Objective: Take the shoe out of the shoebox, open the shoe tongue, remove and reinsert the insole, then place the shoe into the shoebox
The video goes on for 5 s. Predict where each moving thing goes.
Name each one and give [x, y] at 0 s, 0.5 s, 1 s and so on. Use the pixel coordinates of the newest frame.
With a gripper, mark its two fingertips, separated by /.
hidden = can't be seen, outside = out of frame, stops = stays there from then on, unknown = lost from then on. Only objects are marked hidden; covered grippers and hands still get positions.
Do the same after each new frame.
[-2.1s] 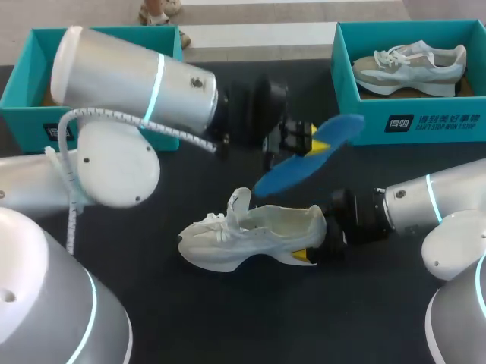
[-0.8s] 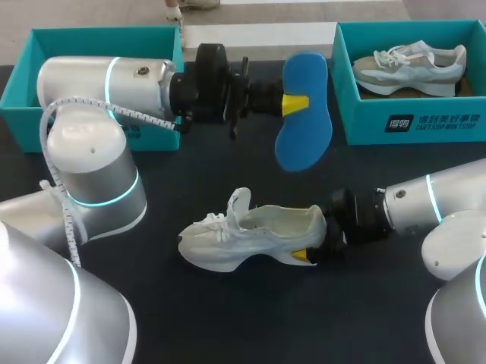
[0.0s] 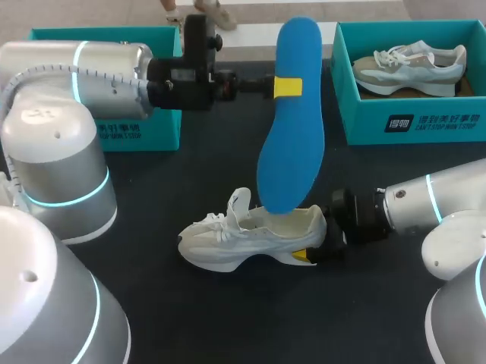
blue and black insole: [293, 120] [293, 121] [310, 124] [326, 128] [329, 130] [317, 133] [311, 135] stops
robot's left gripper: [300, 90]/[300, 90] [301, 90]/[302, 90] [328, 91]/[329, 91] [336, 92]/[337, 91] [338, 95]/[339, 95] [325, 99]/[325, 99] [319, 101]/[319, 100] stops
robot's right gripper: [293, 257]/[294, 229] [293, 257]/[294, 229] [293, 257]/[294, 229] [293, 257]/[294, 229] [293, 257]/[294, 229] [293, 257]/[294, 229] [293, 257]/[294, 229] [293, 257]/[294, 229] [293, 258]/[294, 229] [293, 259]/[295, 226] [299, 254]/[302, 220]

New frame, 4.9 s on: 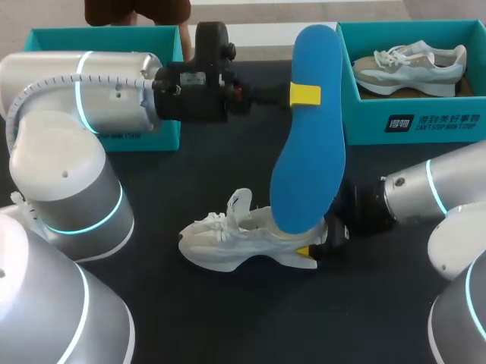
white sneaker: [254, 238] [254, 238] [254, 238] [254, 238] [254, 238] [254, 238] [254, 238] [253, 237] [256, 229] [263, 221] [263, 221]
robot's right gripper: [298, 256]/[300, 221] [296, 243]/[303, 210] [297, 243]/[306, 210] [299, 246]/[307, 211] [297, 244]/[304, 209] [285, 231]/[289, 196] [276, 233]/[277, 215] [276, 228]/[276, 227] [280, 235]/[281, 234] stops

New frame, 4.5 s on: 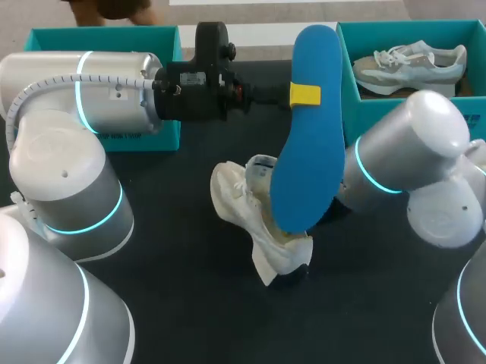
blue and black insole: [311, 134] [311, 134] [311, 134] [311, 134] [311, 134] [311, 134] [311, 134] [311, 134] [311, 134] [310, 133] [293, 129]
robot's left gripper: [318, 100]/[319, 100] [319, 100]/[319, 100] [319, 100]/[319, 100] [319, 100]/[319, 100] [319, 100]/[319, 100] [319, 100]/[319, 100] [319, 100]/[319, 100] [319, 100]/[319, 100] [319, 100]/[319, 100] [318, 100]/[319, 100] [300, 123]/[300, 124]
robot's right gripper: [283, 235]/[284, 234] [282, 233]/[283, 233] [282, 237]/[283, 237] [279, 237]/[287, 237] [265, 224]/[299, 228] [278, 218]/[309, 224] [283, 196]/[307, 209] [308, 166]/[314, 187] [316, 145]/[320, 171] [315, 139]/[319, 166] [315, 139]/[319, 166]

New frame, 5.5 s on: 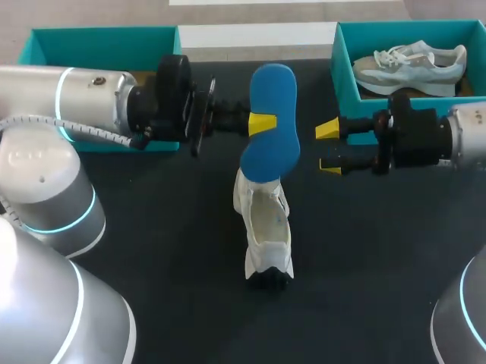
blue and black insole: [271, 125] [272, 135] [267, 151] [268, 156] [281, 167] [294, 169] [298, 169] [301, 174] [297, 177] [293, 181] [292, 181]
robot's left gripper: [275, 121]/[275, 123] [276, 132]/[276, 134] [267, 152]/[267, 154] [265, 171]/[265, 173] [286, 184]/[286, 185] [300, 192]/[300, 193] [291, 186]/[289, 197] [274, 152]/[260, 182] [282, 149]/[251, 177] [288, 148]/[247, 173] [302, 142]/[258, 166]
robot's right gripper: [315, 139]/[319, 166] [315, 139]/[319, 166] [315, 139]/[319, 166] [311, 139]/[314, 168] [295, 147]/[296, 162] [290, 152]/[290, 159] [293, 158]/[293, 159] [296, 163]/[296, 164] [291, 171]/[291, 172] [289, 169]/[289, 170] [287, 168]/[287, 169]

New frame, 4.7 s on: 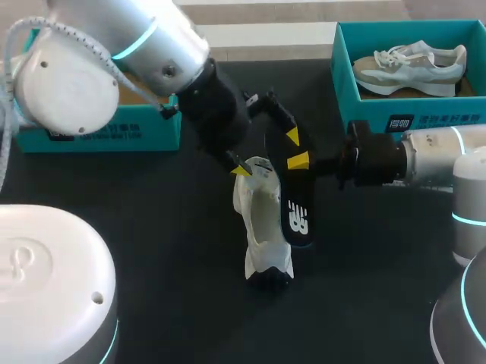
blue and black insole: [292, 182] [292, 181] [292, 179] [292, 178] [291, 179] [291, 180] [291, 180] [287, 178] [282, 182] stops
robot's left gripper: [293, 146]/[252, 175] [311, 144]/[263, 162] [313, 150]/[263, 157] [318, 151]/[267, 157] [300, 146]/[251, 155] [276, 144]/[232, 160] [264, 147]/[230, 171] [268, 141]/[247, 169] [277, 138]/[270, 162] [286, 147]/[286, 160] [289, 154]/[289, 156]
robot's right gripper: [287, 169]/[287, 170] [287, 168]/[287, 169] [287, 167]/[287, 168] [287, 166]/[287, 168] [286, 166]/[286, 168] [286, 168]/[286, 170] [287, 168]/[287, 169] [283, 166]/[283, 167] [278, 169]/[278, 170] stops

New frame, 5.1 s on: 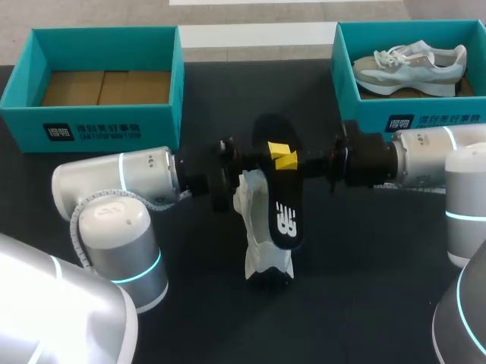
blue and black insole: [280, 181] [270, 192] [258, 187] [254, 186] [253, 193] [251, 210] [249, 226] [255, 231] [256, 237] [259, 242] [262, 246]
robot's left gripper: [288, 155]/[288, 157] [276, 168]/[276, 171] [264, 173]/[264, 177] [263, 173]/[263, 176] [263, 173]/[263, 177] [268, 187]/[268, 190] [264, 217]/[265, 220] [269, 220]/[270, 223] [271, 227]/[271, 230] [270, 234]/[270, 237] [277, 237]/[277, 240]
robot's right gripper: [275, 169]/[275, 171] [289, 164]/[293, 178] [287, 167]/[305, 166] [281, 181]/[301, 158] [288, 192]/[293, 155] [301, 197]/[305, 155] [310, 231]/[309, 188] [306, 234]/[305, 191] [319, 239]/[312, 196] [316, 240]/[307, 199] [314, 244]/[303, 203]

